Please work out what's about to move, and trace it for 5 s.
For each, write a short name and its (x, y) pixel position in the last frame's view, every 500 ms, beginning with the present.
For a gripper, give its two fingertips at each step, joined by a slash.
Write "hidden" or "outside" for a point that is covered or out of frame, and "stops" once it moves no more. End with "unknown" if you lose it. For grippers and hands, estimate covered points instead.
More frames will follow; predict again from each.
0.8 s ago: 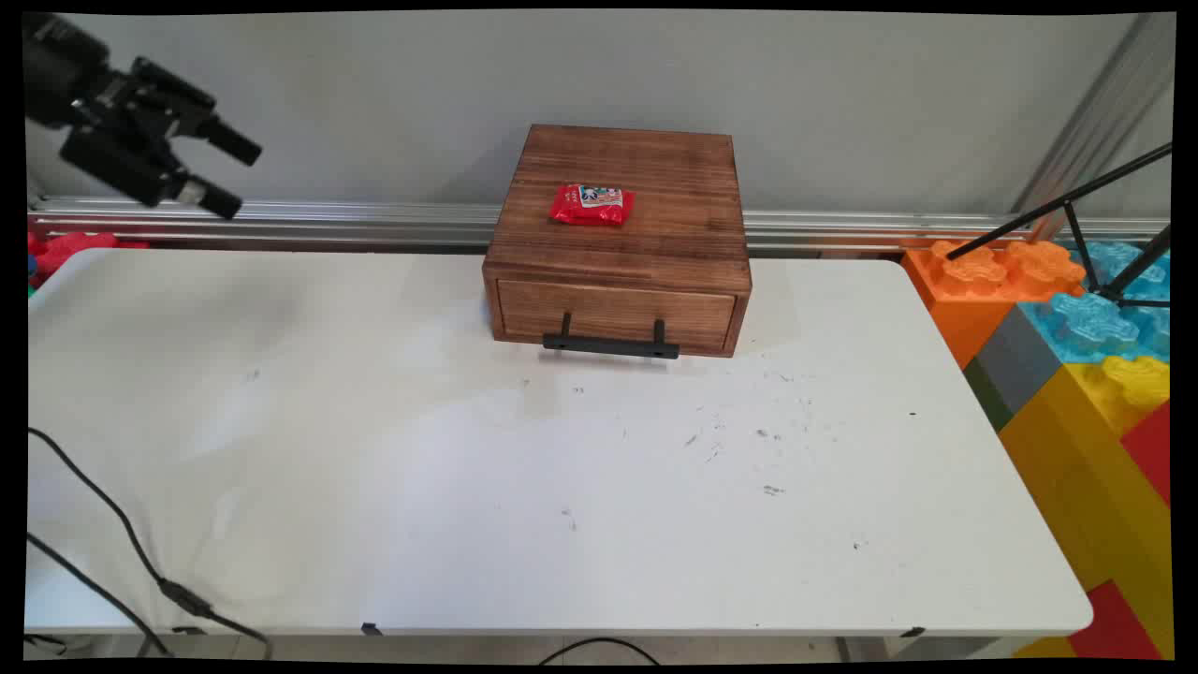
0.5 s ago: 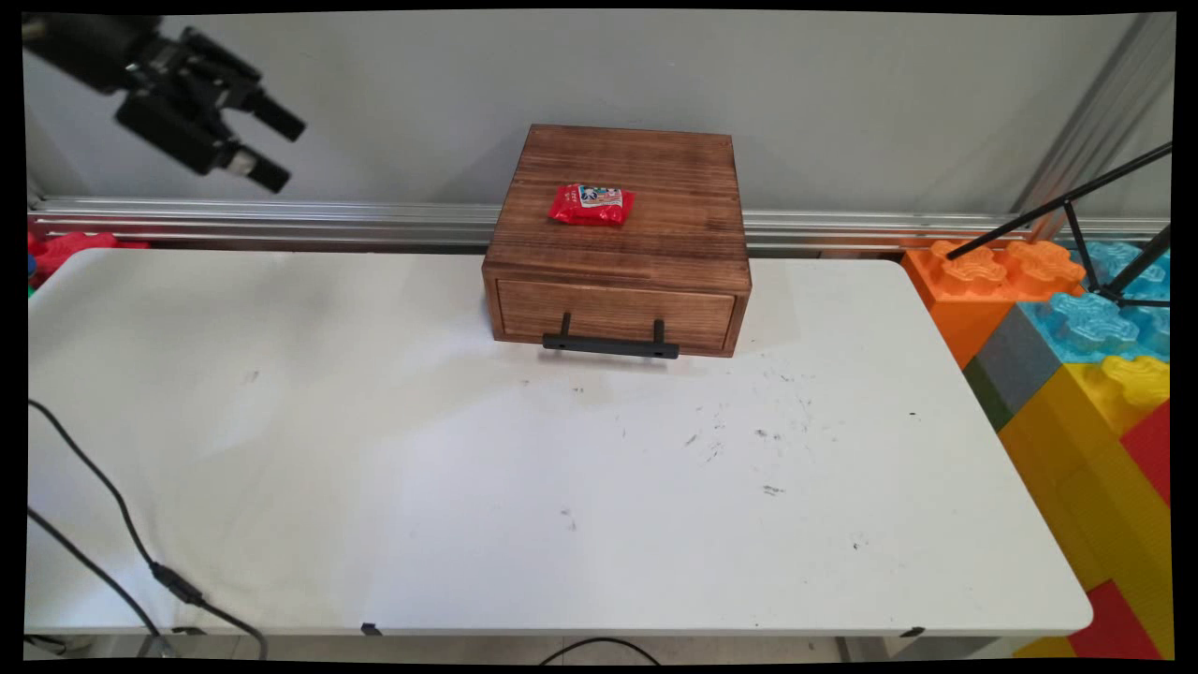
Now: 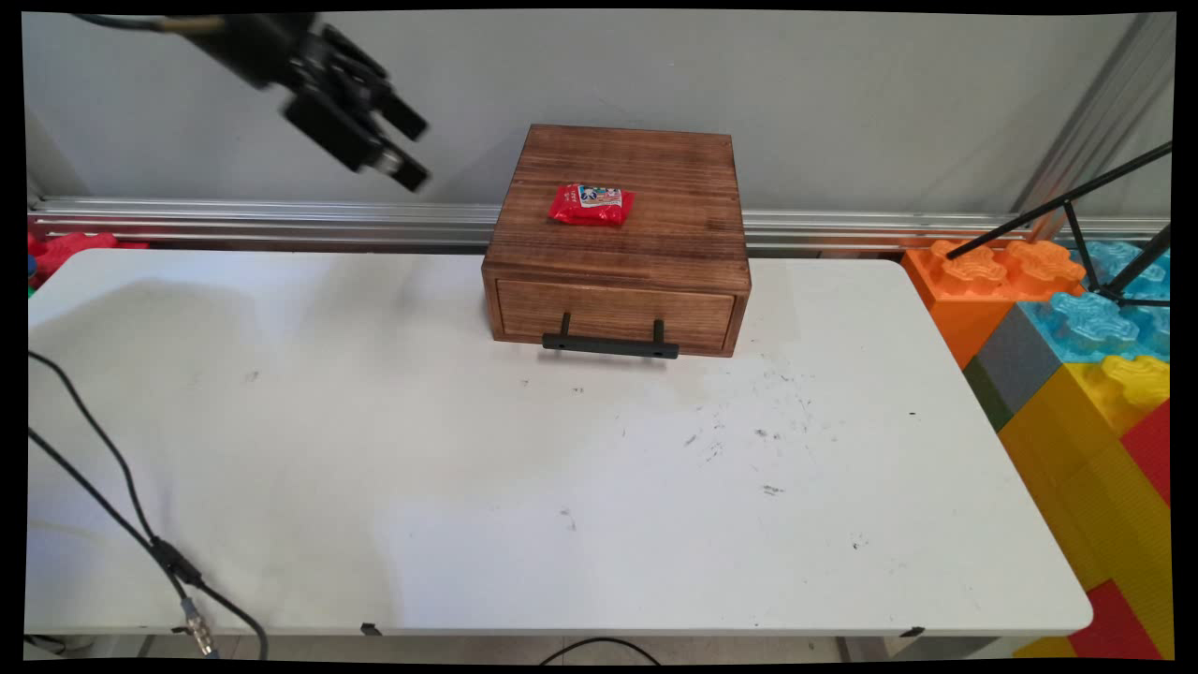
wooden drawer with black handle: (620, 245) (620, 245) (620, 245) (620, 245) (620, 245) (620, 245) (620, 247) (620, 252) (619, 272) (617, 293) (616, 314)
black robot gripper: (419, 182)/(421, 131) (489, 244)/(487, 190) (558, 306)/(553, 249) (599, 353)/(593, 294) (605, 377)/(602, 316) (609, 393)/(607, 332) (612, 407)/(609, 346) (610, 422)/(607, 357) (596, 448)/(595, 381) (583, 477)/(585, 406) (580, 510)/(582, 435)

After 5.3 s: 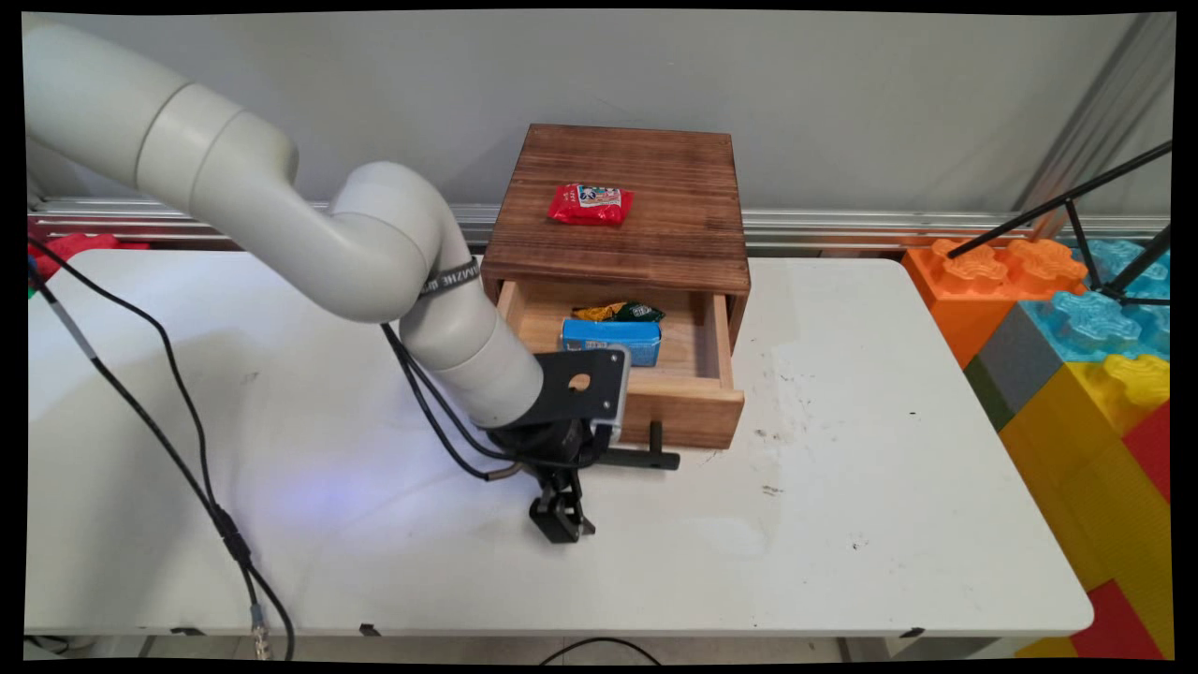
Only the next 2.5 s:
wooden drawer with black handle: (614, 326) (614, 342) (612, 361) (611, 369) (611, 377) (610, 382)
blue box: (610, 343) (608, 359) (606, 378) (606, 385) (605, 392) (605, 397)
green and yellow snack packet: (618, 315) (616, 329) (614, 346) (613, 353) (613, 360) (612, 365)
black robot gripper: (580, 530)/(582, 453) (576, 554)/(580, 475) (567, 586)/(575, 502) (566, 593)/(575, 512) (566, 600)/(575, 521) (565, 605)/(575, 528)

